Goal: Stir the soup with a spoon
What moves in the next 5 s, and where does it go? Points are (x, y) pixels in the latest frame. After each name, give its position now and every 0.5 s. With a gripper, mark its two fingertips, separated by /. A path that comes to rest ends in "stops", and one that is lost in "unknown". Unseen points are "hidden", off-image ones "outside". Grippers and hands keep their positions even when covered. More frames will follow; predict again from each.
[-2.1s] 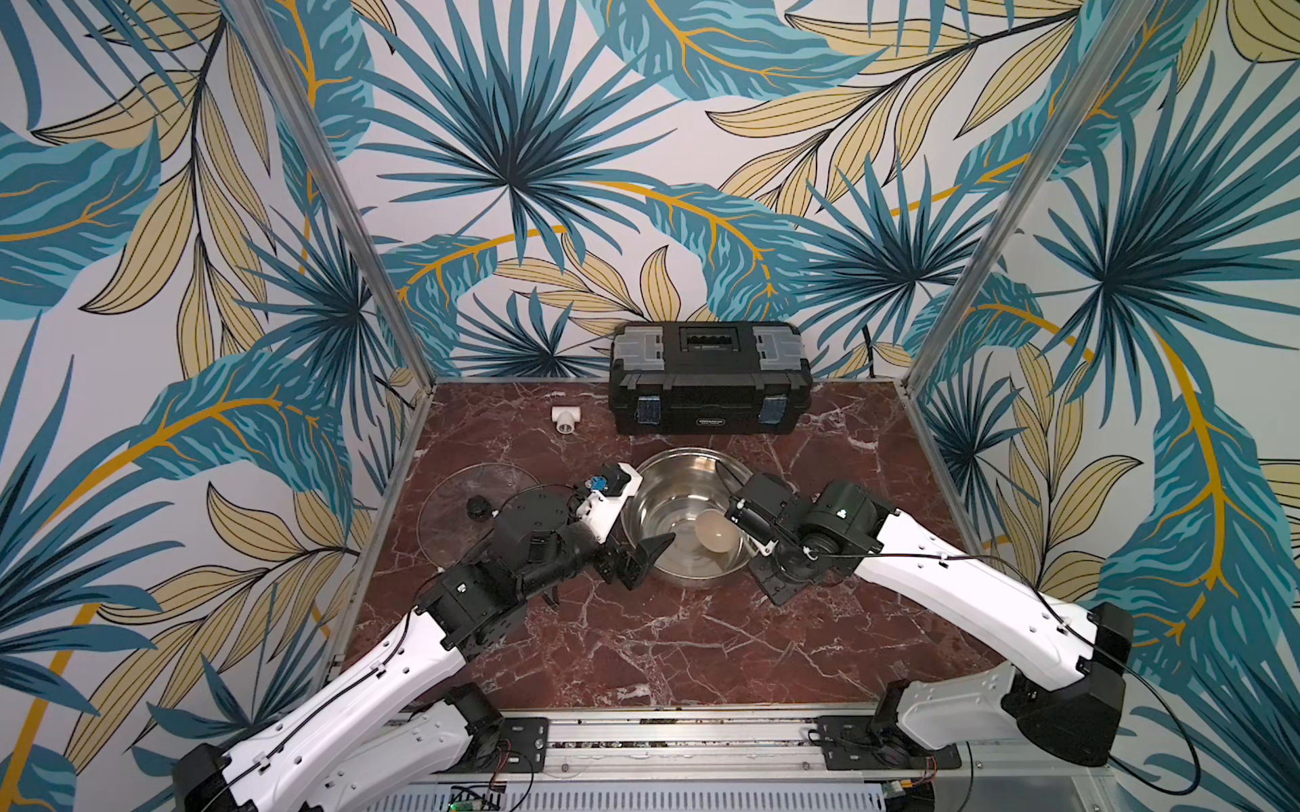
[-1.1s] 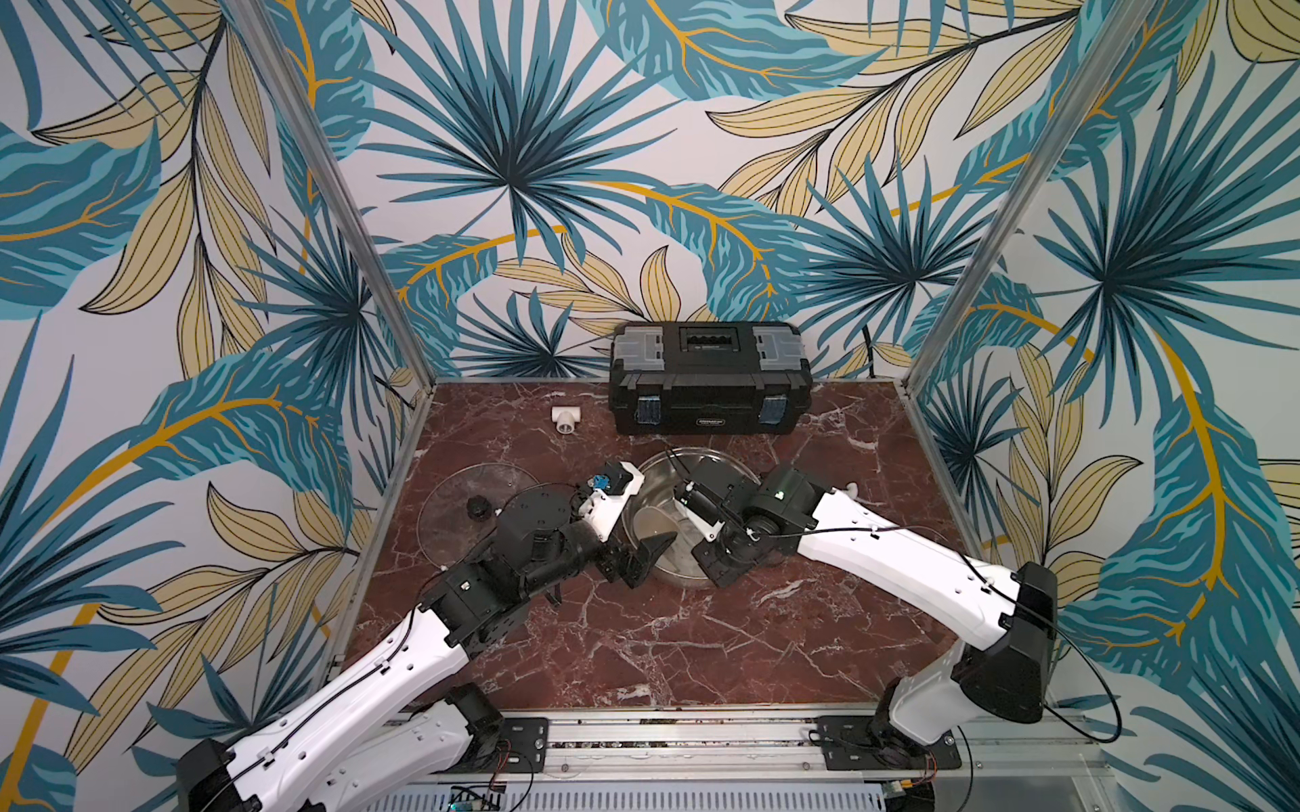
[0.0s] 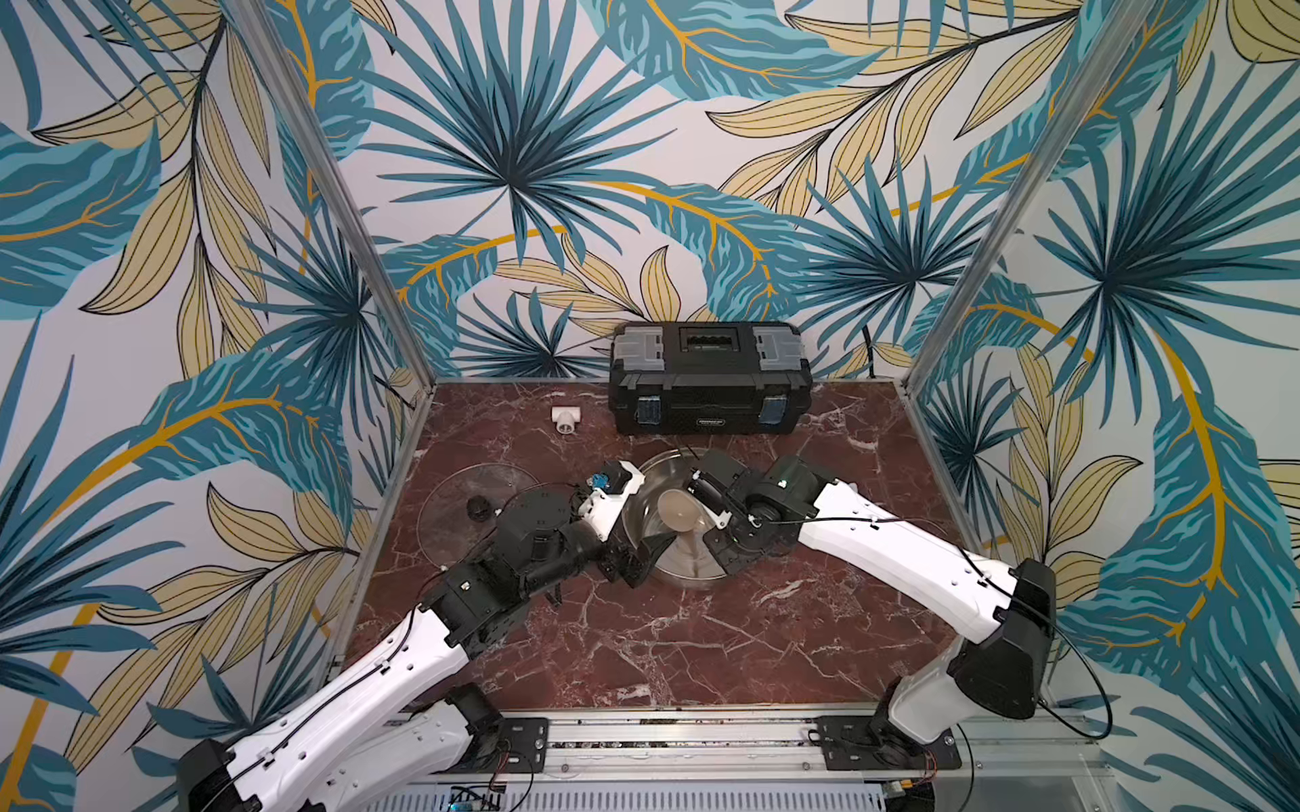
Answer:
beige ladle: (695, 524) (705, 550) (737, 538) (701, 520) (709, 543) (737, 536) (708, 525) (701, 544) (706, 543) (702, 523) (703, 548)
robot's right gripper: (732, 549)/(734, 548) (741, 576)/(743, 574) (779, 566)/(780, 565) (739, 545)/(741, 544) (732, 572)/(734, 571) (780, 568)/(782, 567) (742, 546)/(744, 544) (729, 573)/(731, 572) (778, 577)/(780, 576) (748, 545)/(750, 544) (742, 572)/(744, 570)

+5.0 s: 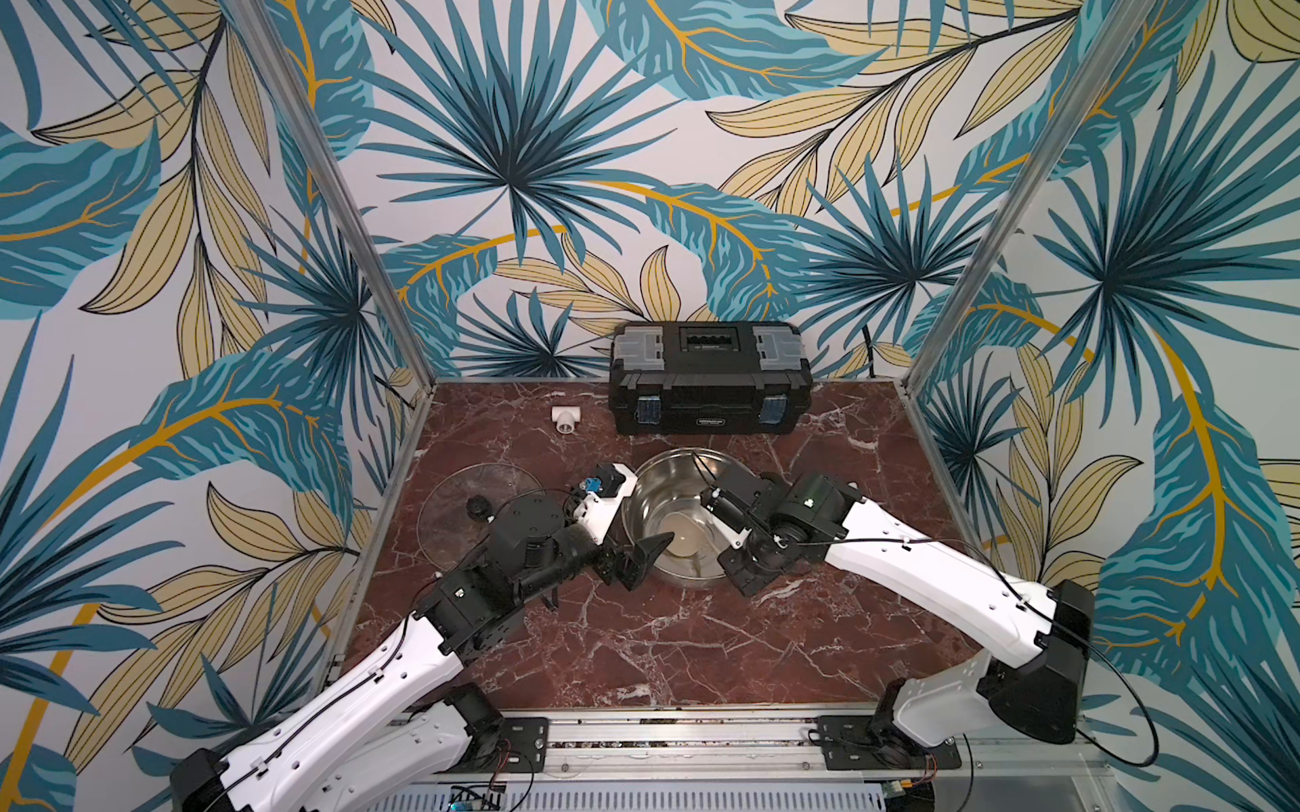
beige ladle: (703, 548) (739, 532) (701, 512) (725, 536) (700, 533) (613, 620) (584, 633) (617, 627) stops
robot's left gripper: (629, 495)/(671, 536) (629, 495)/(671, 536) (629, 495)/(671, 536) (625, 495)/(668, 536) (606, 492)/(653, 528) (549, 490)/(605, 517) (545, 493)/(602, 518) (544, 493)/(602, 519) (529, 458)/(590, 482) (472, 500)/(525, 500) (492, 487)/(541, 488)
robot's right gripper: (742, 572)/(744, 570) (781, 562)/(783, 561) (741, 538)/(742, 537) (736, 571)/(738, 569) (761, 556)/(763, 555) (681, 646)/(682, 645) (646, 649)/(648, 648) (690, 607)/(731, 575) (759, 489)/(818, 467) (832, 501)/(885, 507) (818, 482)/(868, 485)

